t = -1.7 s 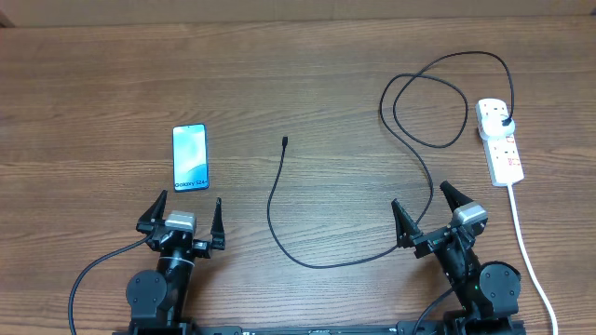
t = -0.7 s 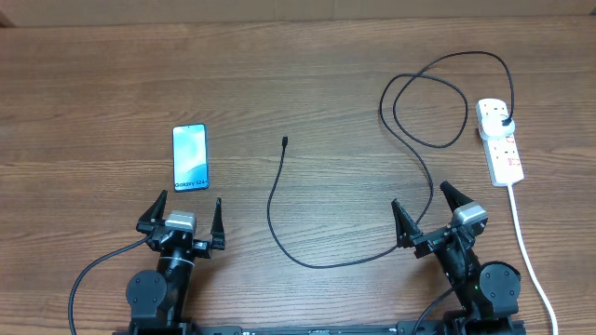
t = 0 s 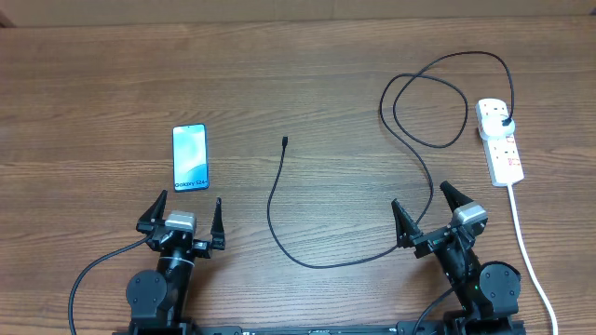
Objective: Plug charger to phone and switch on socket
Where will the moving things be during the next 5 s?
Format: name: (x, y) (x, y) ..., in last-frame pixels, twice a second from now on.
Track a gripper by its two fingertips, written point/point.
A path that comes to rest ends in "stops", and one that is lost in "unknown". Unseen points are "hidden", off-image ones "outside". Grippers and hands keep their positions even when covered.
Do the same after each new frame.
robot's left gripper: (167, 193)/(218, 200) (167, 193)/(217, 200) (165, 193)/(216, 200) (165, 192)/(216, 200) (165, 193)/(216, 200) (157, 175)/(211, 182) (169, 130)/(220, 139) (179, 109)/(226, 114) (189, 104)/(232, 109) (172, 105)/(218, 108) (175, 129)/(218, 126)

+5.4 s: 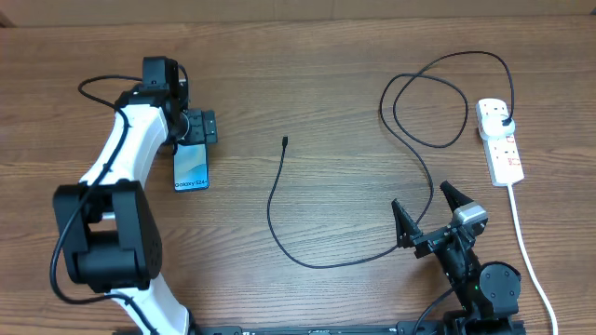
blue-screen Galaxy smartphone: (190, 157) (190, 157) (190, 157) (190, 157) (190, 157) (190, 157) (190, 157) (191, 157) (193, 151) (204, 130) (252, 122)
robot's left gripper: (168, 140)/(210, 134) (172, 156)/(213, 148) (173, 161)/(213, 152) (171, 158)/(212, 149) (171, 153)/(211, 144) (173, 161)/(212, 152) (173, 162)/(212, 152) (175, 166)/(214, 161) (179, 160)/(210, 156) (183, 128)/(213, 123) (240, 129)/(262, 110)

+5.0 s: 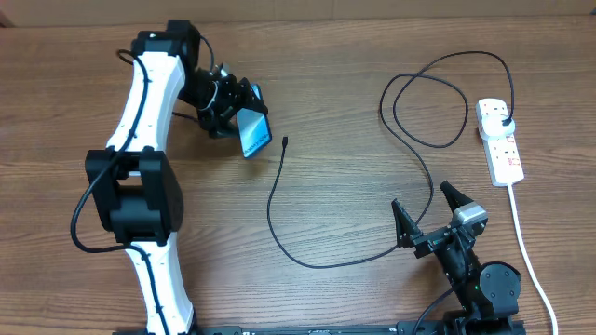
blue-screen Galaxy smartphone: (252, 122) (272, 129) (282, 128) (285, 127) (285, 127) (284, 127) (284, 127) (265, 132) (242, 137) (224, 141) (230, 139)
robot's left gripper: (240, 129)/(262, 110) (264, 141)/(283, 113) (276, 140)/(290, 108) (280, 138)/(292, 103) (280, 138)/(292, 104) (280, 139)/(292, 104) (280, 139)/(292, 104) (276, 141)/(290, 108) (239, 148)/(263, 126) (208, 150)/(234, 131) (216, 150)/(237, 127)
robot's right gripper: (396, 201)/(441, 183) (396, 201)/(441, 183) (396, 201)/(441, 183) (396, 201)/(441, 183) (396, 201)/(441, 183) (396, 201)/(441, 183) (394, 202)/(439, 185) (398, 202)/(443, 184) (397, 189)/(442, 176) (378, 173)/(416, 160) (353, 150)/(375, 153)

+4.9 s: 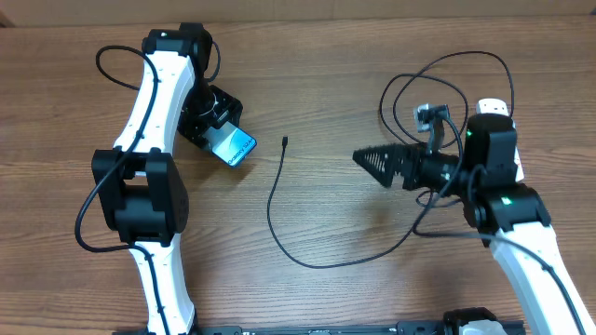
blue-screen Galaxy smartphone: (224, 139) (252, 139) (277, 144) (285, 147) (293, 150) (300, 153) (302, 153) (306, 153) (347, 109) (370, 71) (358, 59)
robot's left gripper: (213, 150)/(235, 127) (243, 151)/(262, 125) (272, 157)/(292, 132) (289, 162)/(311, 138) (294, 164)/(315, 139) (299, 167)/(321, 142) (299, 166)/(321, 142) (296, 170)/(326, 136) (308, 117)/(332, 80) (339, 74)/(351, 41) (345, 56)/(353, 33)
robot's right gripper: (355, 156)/(379, 152) (334, 145)/(353, 157) (310, 151)/(330, 162) (305, 155)/(321, 164) (309, 154)/(320, 160) (312, 155)/(318, 159) (314, 155)/(316, 157) (313, 154)/(314, 154) (359, 113)/(359, 114) (381, 78)/(381, 78) (362, 71)/(362, 71)

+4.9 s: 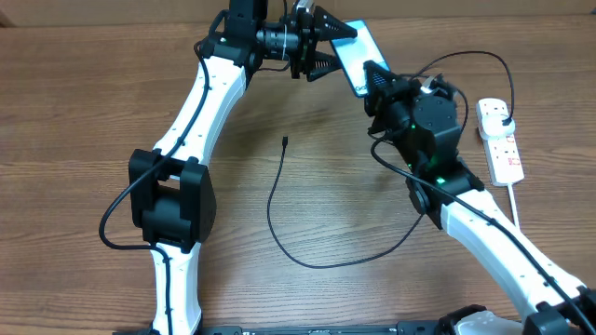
blue-screen Galaxy smartphone: (360, 58) (349, 64) (351, 61) (349, 61) (289, 72) (220, 86) (200, 84) stops
robot's left gripper: (346, 60)/(355, 33) (349, 51)/(354, 36) (354, 47)/(356, 42) (353, 45)/(353, 44) (269, 58)/(269, 58) (210, 77)/(210, 77) (207, 61)/(207, 61) stops
robot's right gripper: (367, 68)/(367, 68) (356, 73)/(356, 73) (356, 71)/(356, 71) (355, 60)/(350, 82) (357, 81)/(365, 118) (345, 146)/(371, 163) (340, 131)/(367, 142) (294, 130)/(315, 138) (279, 141)/(290, 146) (273, 147)/(281, 151) (280, 148)/(280, 148)

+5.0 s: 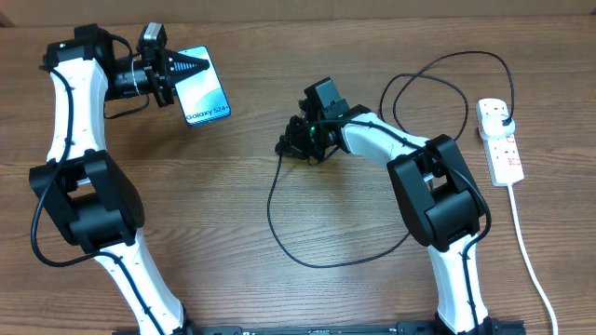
blue-screen Galaxy smartphone: (201, 86) (201, 88) (237, 95) (261, 89) (280, 79) (286, 66) (291, 64) stops
black charger cable plug: (282, 142) (293, 140) (315, 113) (313, 131) (304, 141) (290, 126) (292, 119) (294, 115) stops
robot's left gripper: (208, 65)/(208, 64) (209, 69)/(209, 68) (248, 75)/(248, 74) (293, 75)/(293, 75) (295, 58)/(295, 57) (302, 43)/(302, 42) (308, 44)/(308, 44) stops
robot's right gripper: (280, 148)/(280, 148) (291, 145)/(291, 145) (315, 130)/(315, 130) (339, 159)/(339, 159) (301, 156)/(301, 156) (285, 141)/(285, 141) (287, 134)/(287, 134) (289, 130)/(289, 130) stops

